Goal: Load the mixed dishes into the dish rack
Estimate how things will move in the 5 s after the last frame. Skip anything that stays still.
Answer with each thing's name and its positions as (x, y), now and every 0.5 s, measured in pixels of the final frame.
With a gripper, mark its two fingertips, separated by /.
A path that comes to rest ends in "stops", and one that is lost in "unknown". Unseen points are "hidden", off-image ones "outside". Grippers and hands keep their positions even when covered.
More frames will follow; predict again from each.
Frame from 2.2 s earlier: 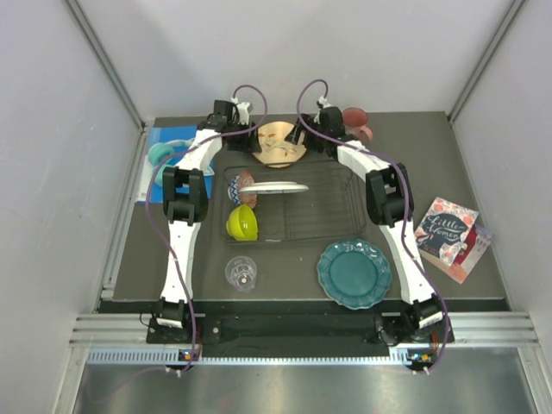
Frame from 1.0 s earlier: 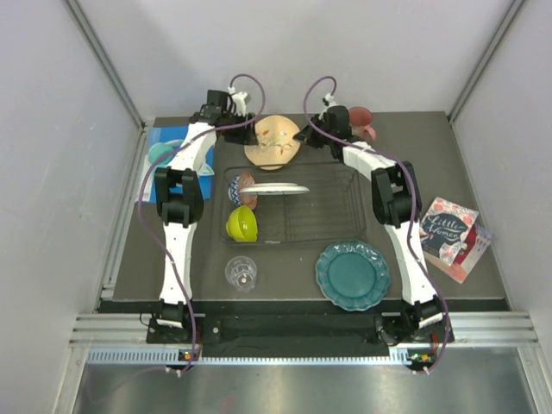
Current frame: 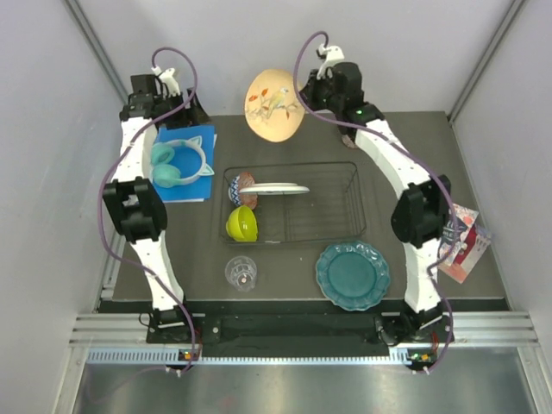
cream plate with bird pattern: (275, 105) (285, 125) (286, 208) (301, 212) (302, 210) (292, 207) (287, 202) (278, 196) (291, 203) (292, 204) (283, 205)
robot's left gripper: (192, 123)/(211, 120) (179, 141)/(201, 138) (174, 153)/(196, 151) (174, 159)/(196, 157) (175, 162)/(197, 160) (175, 159)/(196, 156) (175, 163)/(196, 160) (176, 168)/(196, 165) stops
robot's right gripper: (298, 95)/(298, 95) (317, 109)/(317, 109) (292, 210)/(292, 209) (294, 205)/(294, 205) (294, 202)/(294, 202) (280, 201)/(280, 201) (274, 197)/(274, 197) (267, 194)/(267, 194) (280, 203)/(280, 203) (282, 201)/(282, 201) (271, 201)/(271, 201)

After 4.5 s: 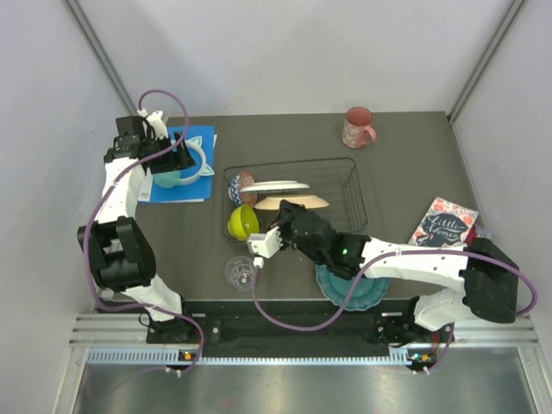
cream plate with bird pattern: (292, 204) (282, 205) stops
teal scalloped plate: (354, 275) (354, 275) (354, 275) (354, 275) (354, 275) (354, 275) (354, 275) (353, 275) (347, 275) (326, 273) (321, 268)
robot's left gripper: (174, 167)/(195, 163) (175, 169)/(195, 166) (173, 170)/(193, 166) (174, 170)/(193, 166) (169, 159)/(189, 157) (164, 146)/(185, 147) (163, 146)/(184, 147) (160, 137)/(182, 139) (155, 133)/(178, 135) (146, 118)/(171, 122) (145, 121)/(171, 125)
robot's right gripper: (282, 201)/(282, 201) (271, 202)/(271, 202) (270, 201)/(269, 188) (290, 195)/(299, 167) (377, 199)/(412, 203) (375, 259)/(405, 273) (369, 269)/(399, 283) (365, 274)/(395, 288) (357, 272)/(381, 287) (357, 274)/(360, 276) (352, 266)/(352, 266)

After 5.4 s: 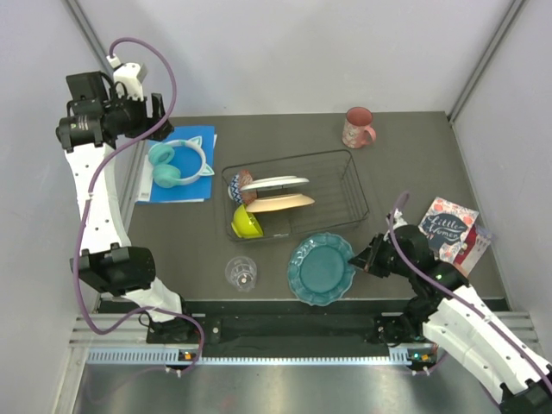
teal scalloped plate: (322, 269) (310, 279) (307, 273) (306, 264) (308, 272) (306, 273) (305, 275) (304, 279) hidden hidden hidden
robot's right gripper: (350, 262)/(350, 262) (333, 267)/(334, 267) (327, 259)/(328, 259) (310, 244)/(310, 244) (304, 256)/(304, 255) (299, 260)/(299, 260) (292, 267)/(295, 264) (290, 270)/(294, 265) (296, 284)/(301, 278) (308, 270)/(309, 268) (307, 250)/(308, 247)

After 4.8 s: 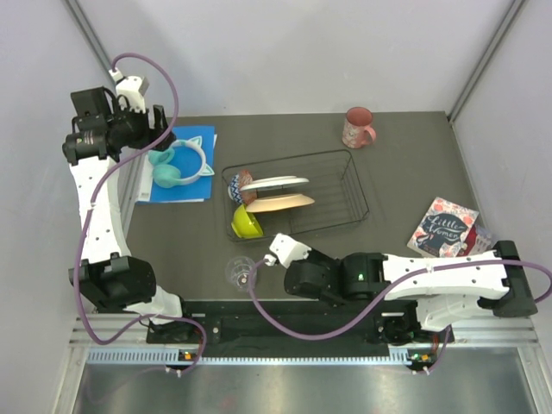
cream plate with bird pattern: (279, 203) (279, 203) (279, 203) (279, 203) (279, 203) (280, 201) (282, 199) (284, 197) (288, 198) (296, 198) (308, 196)
teal scalloped plate: hidden (297, 224) (306, 212) (304, 226) (305, 235) (304, 231) (300, 221) (298, 213) (299, 215) (298, 219) (296, 221)
robot's left gripper: (150, 133)/(174, 137) (154, 140)/(177, 143) (191, 157)/(204, 154) (206, 172)/(222, 169) (218, 177)/(234, 175) (226, 172)/(238, 171) (235, 163)/(243, 163) (237, 165)/(243, 165) stops
robot's right gripper: (311, 259)/(313, 256) (304, 218)/(304, 215) (309, 207)/(309, 204) (312, 218)/(312, 215) (312, 237)/(312, 233) (310, 229)/(310, 226) (302, 216)/(302, 213) (307, 207)/(307, 203) (304, 207)/(304, 204) (299, 213)/(299, 210) (290, 212)/(290, 206)

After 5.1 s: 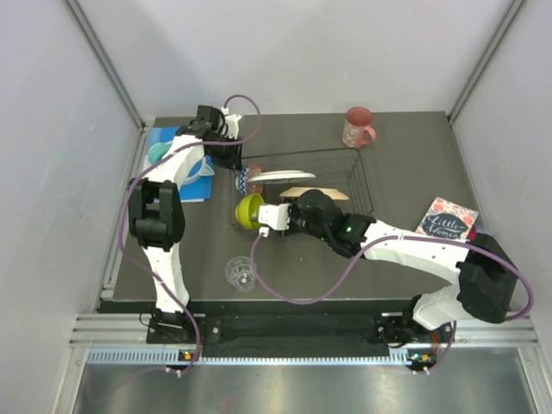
cream plate with bird pattern: (314, 194) (314, 195) (314, 196) (314, 196) (314, 196) (316, 195) (311, 195) (294, 195) (280, 198) (278, 201) (278, 202)
teal scalloped plate: (295, 221) (293, 221) (292, 221) (292, 221) (292, 221) (292, 221) (288, 226) (285, 229) stops
robot's left gripper: (235, 169)/(243, 170) (234, 171)/(242, 172) (230, 169)/(242, 172) (226, 169)/(242, 172) (227, 168)/(242, 171) (226, 165)/(242, 166) (223, 164)/(238, 164) stops
robot's right gripper: (289, 212)/(291, 198) (297, 210)/(306, 178) (311, 196)/(326, 164) (325, 197)/(338, 166) (327, 208)/(338, 179) (326, 202)/(331, 190) (327, 181)/(327, 180) (311, 184)/(311, 183) (284, 192)/(284, 190) (281, 213)/(282, 181) (282, 194)/(290, 160)

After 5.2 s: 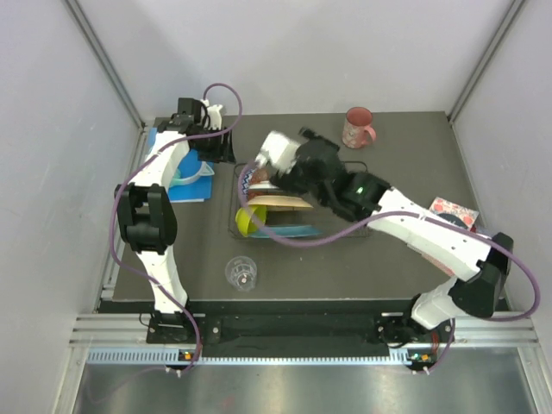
pink mug: (359, 128) (359, 128) (359, 128) (360, 128) (359, 130) (350, 134) (314, 144) stops
robot's left gripper: (220, 161)/(235, 162) (197, 145)/(219, 143) (188, 144)/(211, 140) (190, 149)/(212, 143) (198, 132)/(222, 129) (199, 131)/(223, 130) (199, 137)/(223, 135) (229, 127)/(252, 128) (270, 128)/(293, 130) (281, 136)/(304, 139) (284, 135)/(307, 140)
robot's right gripper: (298, 170)/(318, 140) (361, 69)/(393, 71) (340, 112)/(366, 112) (343, 116)/(365, 114) (355, 122)/(375, 124) (340, 126)/(340, 126) (300, 141)/(305, 139) (288, 137)/(312, 128) (346, 116)/(376, 113) (348, 138)/(376, 138) (353, 133)/(381, 134)

